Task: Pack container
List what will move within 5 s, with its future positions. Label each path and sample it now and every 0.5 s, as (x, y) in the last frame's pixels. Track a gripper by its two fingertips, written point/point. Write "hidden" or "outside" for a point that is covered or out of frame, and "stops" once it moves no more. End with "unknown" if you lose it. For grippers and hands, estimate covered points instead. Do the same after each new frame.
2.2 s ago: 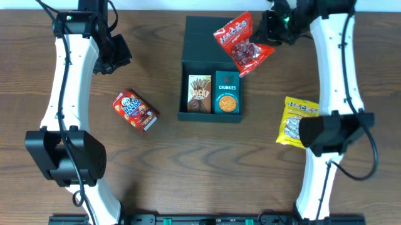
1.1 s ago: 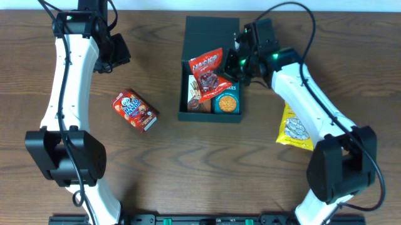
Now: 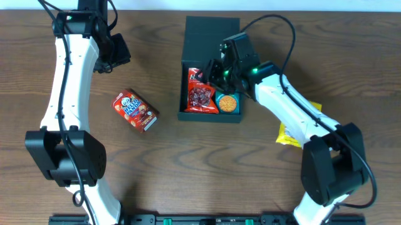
yellow Hacks candy bag: (298, 123) (298, 123) (298, 123) (298, 123) (298, 123) (298, 123) (298, 123) (298, 123) (297, 123) (294, 122) (290, 115)
robot's left gripper: (112, 66)/(124, 61) (112, 65)/(124, 61) (112, 65)/(124, 61) (112, 65)/(124, 61) (112, 66)/(124, 61) (111, 65)/(124, 61) (111, 63)/(124, 58) (111, 60)/(124, 55) stops
robot's right gripper: (197, 76)/(209, 82) (219, 86)/(219, 86) (214, 92)/(214, 92) (208, 99)/(208, 99) (220, 74)/(220, 74) (314, 63)/(314, 63) (323, 112)/(334, 118) (313, 119)/(330, 128) (305, 119)/(320, 126) (304, 118)/(306, 120) (300, 113)/(300, 113)

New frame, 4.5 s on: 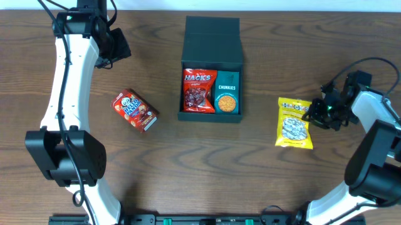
yellow Hacks candy bag: (294, 122) (290, 115) (266, 81) (236, 46) (220, 60) (204, 74) (199, 88) stops
robot's right gripper: (304, 118)/(306, 120) (300, 113)/(300, 113) (281, 60)/(281, 60) (234, 41)/(234, 41) (218, 64)/(218, 64) (208, 68)/(208, 68) (205, 80)/(205, 80) (204, 79)/(212, 87) (215, 78)/(216, 78) (199, 76)/(199, 76) (199, 94)/(199, 94)

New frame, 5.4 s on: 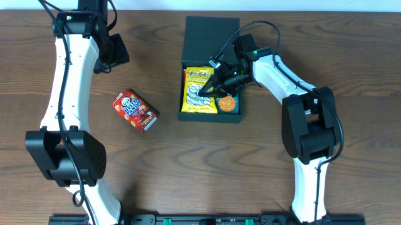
robot's right gripper: (200, 95)/(200, 95) (197, 91)/(197, 91) (197, 91)/(197, 91) (216, 82)/(216, 82) (213, 99)/(213, 99) (208, 109)/(208, 109) (208, 106)/(208, 106) (204, 91)/(204, 91) (205, 81)/(205, 81) (199, 87)/(199, 87) (226, 70)/(226, 70)

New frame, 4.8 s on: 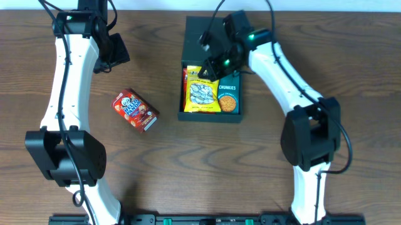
robot's left gripper: (107, 66)/(123, 60) (107, 63)/(123, 57) (105, 63)/(121, 57) (105, 63)/(121, 57) (105, 63)/(121, 57) (105, 65)/(121, 60) (110, 79)/(129, 71) (125, 121)/(141, 104) (127, 116)/(145, 96) (128, 117)/(146, 97) (130, 122)/(146, 104)
robot's right gripper: (201, 74)/(201, 74) (235, 72)/(235, 72) (226, 79)/(226, 79) (216, 86)/(216, 86) (219, 94)/(219, 94) (211, 98)/(211, 98) (234, 68)/(235, 68) (246, 54)/(267, 51) (248, 53)/(271, 50) stops

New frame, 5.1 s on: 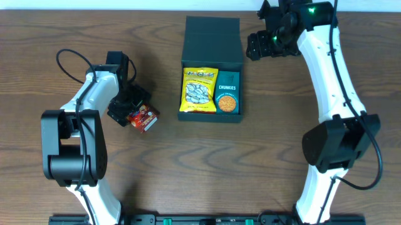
red Hello Panda box: (136, 111) (136, 110) (137, 107) (153, 92) (207, 61) (222, 79) (226, 87) (228, 92) stops
robot's left gripper: (130, 121)/(146, 104) (130, 120)/(145, 103) (132, 117)/(144, 105) (139, 91)/(154, 82) (199, 65)/(217, 64) (214, 84)/(232, 84) (219, 93)/(241, 94) (214, 89)/(237, 90) (177, 27)/(177, 27) (152, 32)/(153, 32) (166, 52)/(166, 52)
robot's right gripper: (248, 53)/(271, 50) (248, 53)/(271, 50) (248, 53)/(272, 50) (273, 48)/(298, 48) (293, 48)/(318, 51) (296, 48)/(320, 52) (296, 48)/(320, 52) (304, 49)/(310, 50) (285, 38)/(285, 38) (265, 35)/(265, 35) (248, 50)/(248, 50)

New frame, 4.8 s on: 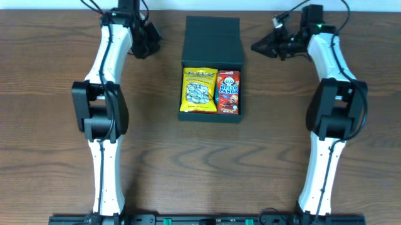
dark green box lid: (212, 39) (212, 39) (212, 39) (213, 34) (214, 28) (215, 30) (214, 49) (211, 86) (211, 95) stops
robot's left gripper: (160, 48)/(160, 48) (172, 50)/(173, 50) (179, 52)/(180, 51) (177, 54)/(177, 53) (185, 38)/(186, 37) (194, 33)/(194, 33) (201, 35)/(201, 35) (201, 35)/(201, 35) (201, 46)/(201, 46) (199, 48)/(199, 48) (205, 69)/(205, 69)
robot's right gripper: (252, 47)/(252, 47) (247, 59)/(247, 59) (235, 58)/(235, 58) (235, 51)/(235, 51) (236, 48)/(236, 48) (237, 46)/(237, 46) (237, 45)/(237, 45) (238, 45)/(238, 45) (253, 47)/(253, 47) (280, 47)/(280, 47) (303, 50)/(303, 50)

